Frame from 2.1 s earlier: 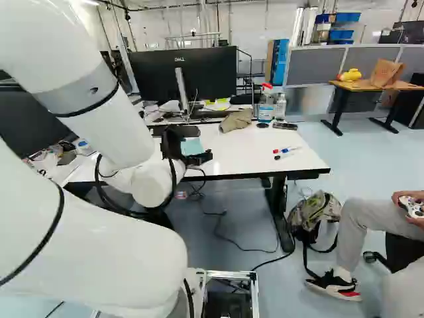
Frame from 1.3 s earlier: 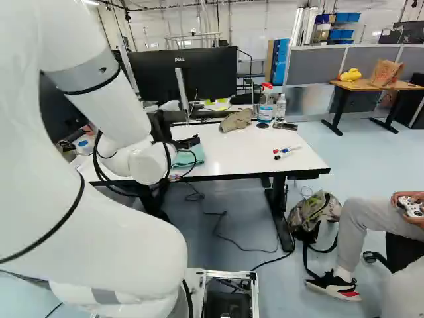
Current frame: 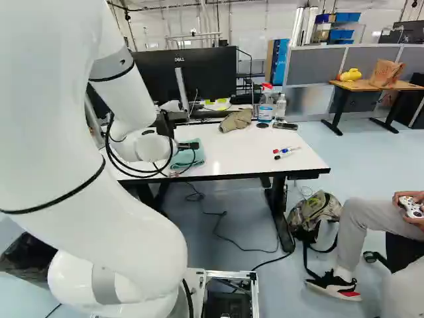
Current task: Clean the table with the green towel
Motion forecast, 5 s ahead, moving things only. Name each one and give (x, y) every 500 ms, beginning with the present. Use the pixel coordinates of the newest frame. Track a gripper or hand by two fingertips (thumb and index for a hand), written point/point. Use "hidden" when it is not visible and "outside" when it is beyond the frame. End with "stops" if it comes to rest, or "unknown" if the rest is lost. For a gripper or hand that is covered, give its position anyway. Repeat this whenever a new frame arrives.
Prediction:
green towel: (187, 153) (187, 153) (187, 153) (186, 152) (186, 152) (185, 148) (182, 143) (173, 142) (163, 140) (154, 138) (144, 139)
robot's right gripper: (170, 150)/(197, 148) (172, 155)/(198, 153) (178, 155)/(194, 154) (185, 155)/(187, 155) (184, 151)/(186, 150) (183, 144)/(185, 144) (181, 137)/(183, 137) (171, 133)/(174, 133) (162, 133)/(164, 133) (152, 134)/(154, 133) (141, 135)/(143, 134)

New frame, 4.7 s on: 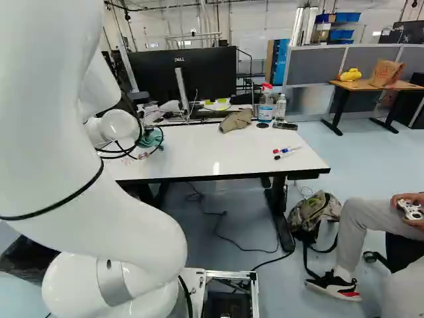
green towel: (150, 138) (140, 140) (130, 144) (129, 150) (128, 154) (128, 158) (128, 159) (128, 159) (129, 160) (131, 158) (133, 156)
robot's right gripper: (147, 134)/(150, 134) (136, 135)/(139, 135) (125, 138)/(128, 137) (123, 144)/(126, 143) (125, 150)/(128, 149) (127, 156)/(130, 155) (129, 159)/(131, 159) (129, 159)/(131, 159) (130, 162)/(132, 161) (130, 162)/(133, 161) (135, 156)/(137, 155)

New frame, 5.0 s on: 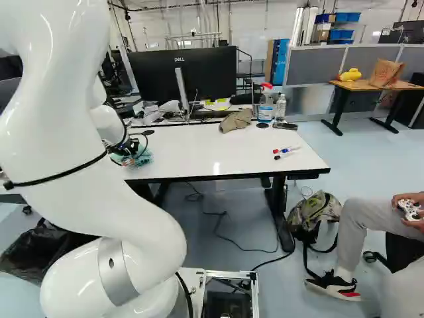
green towel: (133, 156) (134, 152) (132, 149) (124, 149) (116, 150) (108, 153) (104, 157) (108, 163) (117, 164) (127, 162) (135, 159)
robot's right gripper: (135, 156)/(138, 155) (137, 151)/(140, 150) (134, 147)/(136, 147) (124, 149)/(126, 148) (113, 153)/(115, 152) (102, 157)/(104, 156) (98, 163)/(101, 162) (103, 166)/(106, 165) (113, 167)/(116, 165) (125, 164)/(128, 163) (136, 158)/(139, 158)

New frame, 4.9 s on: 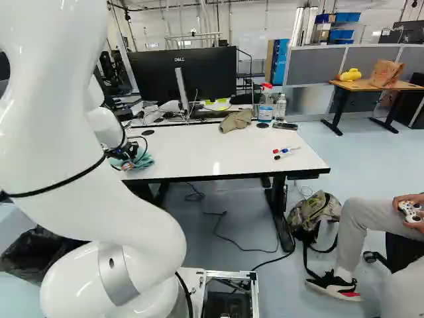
green towel: (134, 160) (138, 155) (142, 151) (136, 149) (129, 149) (121, 152) (114, 154) (107, 156) (109, 161) (115, 164) (124, 166)
bystander's hand: outside outside (13, 170)/(19, 164) (13, 170)/(20, 165) (12, 172)/(19, 165) (9, 173)/(15, 167) (6, 174)/(12, 169) (3, 175)/(9, 172) outside outside outside
robot's right gripper: (134, 160)/(137, 159) (143, 154)/(146, 153) (144, 149)/(146, 149) (137, 147)/(140, 147) (128, 149)/(130, 148) (117, 151)/(120, 150) (107, 156)/(110, 155) (100, 161)/(103, 160) (103, 166)/(106, 164) (110, 169)/(113, 167) (121, 168)/(124, 167)

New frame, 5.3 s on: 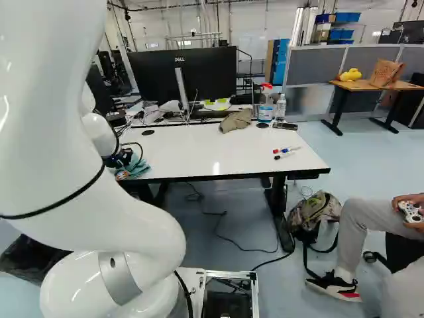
green towel: (131, 166) (132, 164) (142, 162) (150, 160) (153, 155) (146, 147) (135, 146) (126, 148) (129, 154) (130, 157) (130, 157)
robot's right gripper: (128, 167)/(131, 166) (130, 163)/(132, 162) (141, 156)/(143, 155) (153, 153)/(156, 153) (153, 149)/(155, 149) (144, 141)/(147, 140) (134, 141)/(137, 140) (125, 143)/(128, 142) (128, 149)/(131, 148) (131, 155)/(133, 155) (132, 157)/(134, 157)

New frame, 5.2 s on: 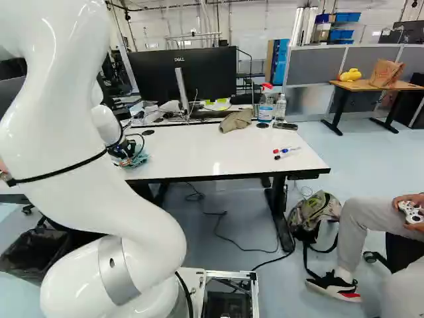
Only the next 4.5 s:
green towel: (130, 157) (127, 158) (118, 158) (110, 158) (113, 156) (118, 154) (127, 153) (132, 155) (134, 158) (128, 160)
robot's right gripper: (132, 159)/(135, 159) (128, 161)/(130, 160) (115, 165)/(118, 164) (105, 166)/(108, 165) (107, 161)/(109, 160) (118, 157)/(121, 156) (129, 153)/(132, 152) (134, 155)/(137, 155) (132, 161)/(135, 160) (123, 164)/(125, 163)

